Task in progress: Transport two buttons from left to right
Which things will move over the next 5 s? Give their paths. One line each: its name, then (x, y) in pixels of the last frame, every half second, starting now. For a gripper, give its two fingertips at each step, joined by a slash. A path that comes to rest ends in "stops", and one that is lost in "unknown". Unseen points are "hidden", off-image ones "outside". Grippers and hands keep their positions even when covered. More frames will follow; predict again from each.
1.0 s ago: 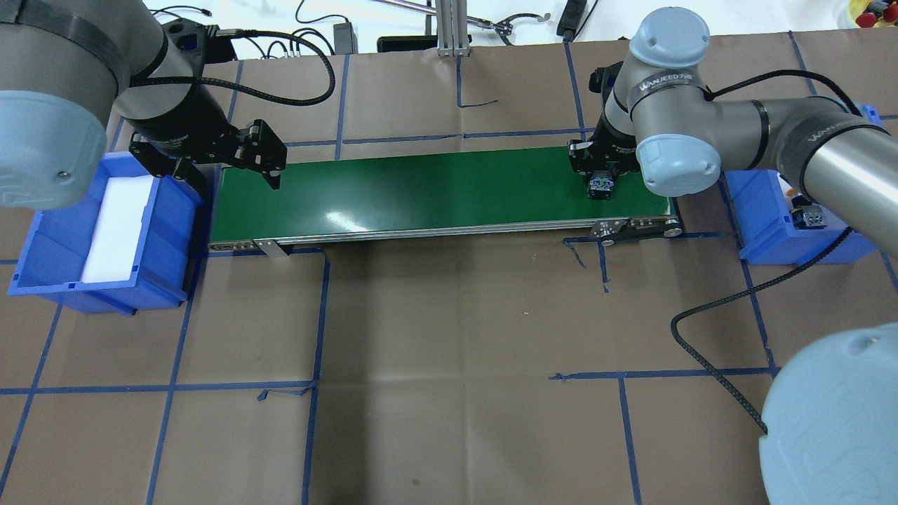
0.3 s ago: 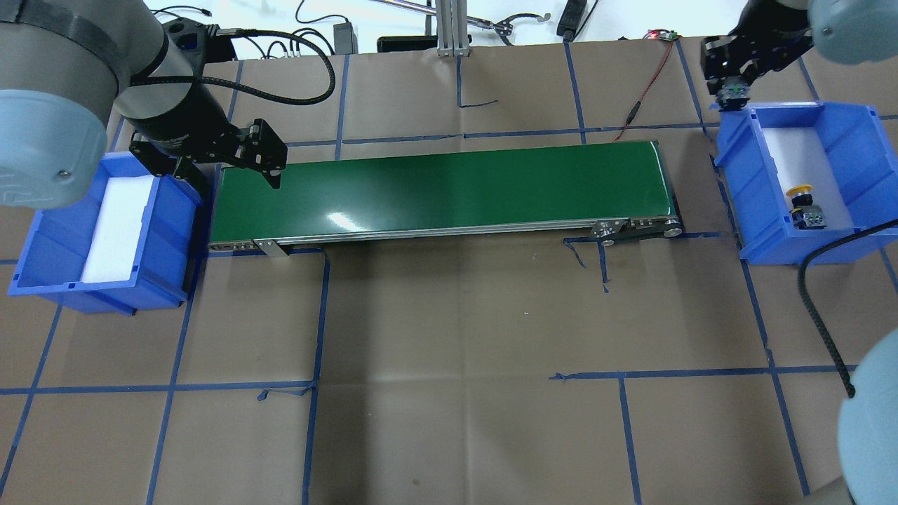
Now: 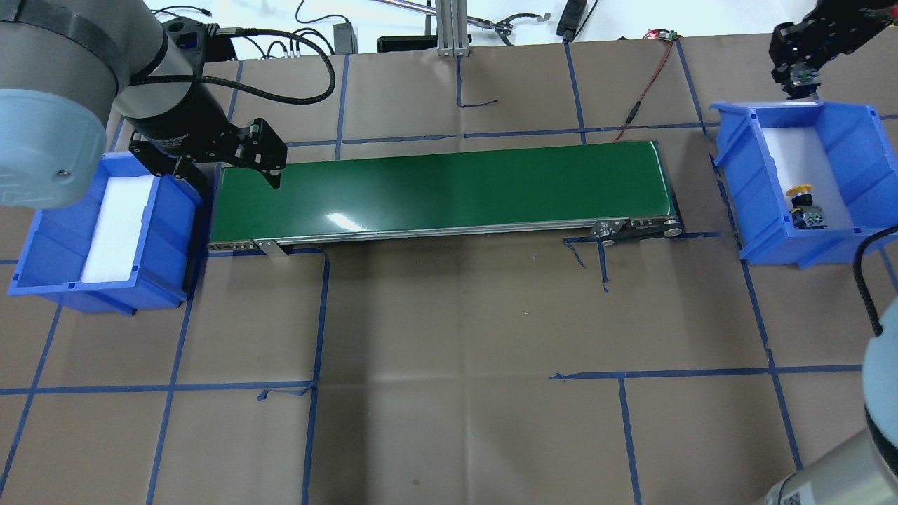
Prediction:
red-capped push button: (801, 81) (825, 109) (814, 128) (804, 141) (796, 151) (794, 153) (790, 156) stops
robot's right gripper: (782, 78)/(809, 73) (817, 107)/(840, 103) (801, 129)/(822, 124) (789, 142)/(809, 138) (783, 153)/(803, 149) (782, 152)/(802, 148) (778, 150)/(809, 144) (784, 133)/(820, 125) (801, 84)/(853, 71) (776, 91)/(831, 78) (691, 107)/(758, 105)

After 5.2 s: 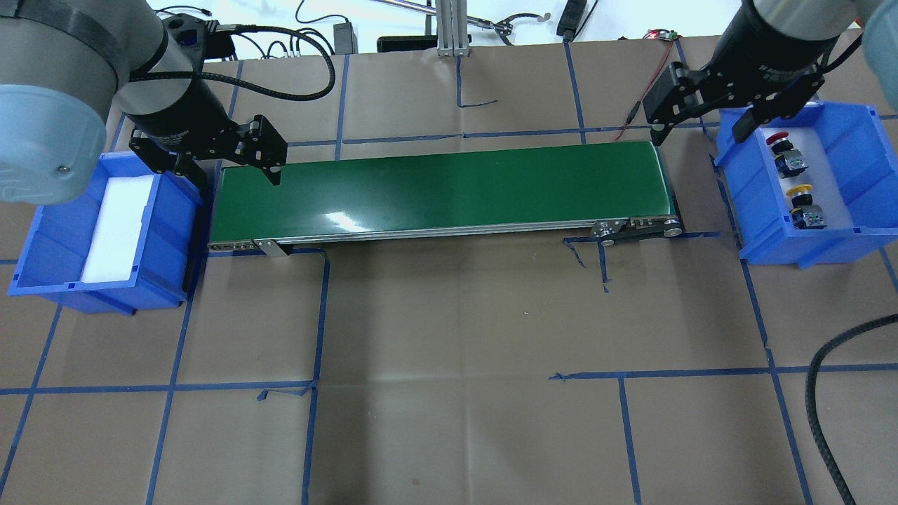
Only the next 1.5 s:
robot's right gripper: (658, 137)/(733, 135) (629, 188)/(706, 187) (623, 168)/(699, 166) (619, 159)/(695, 157)

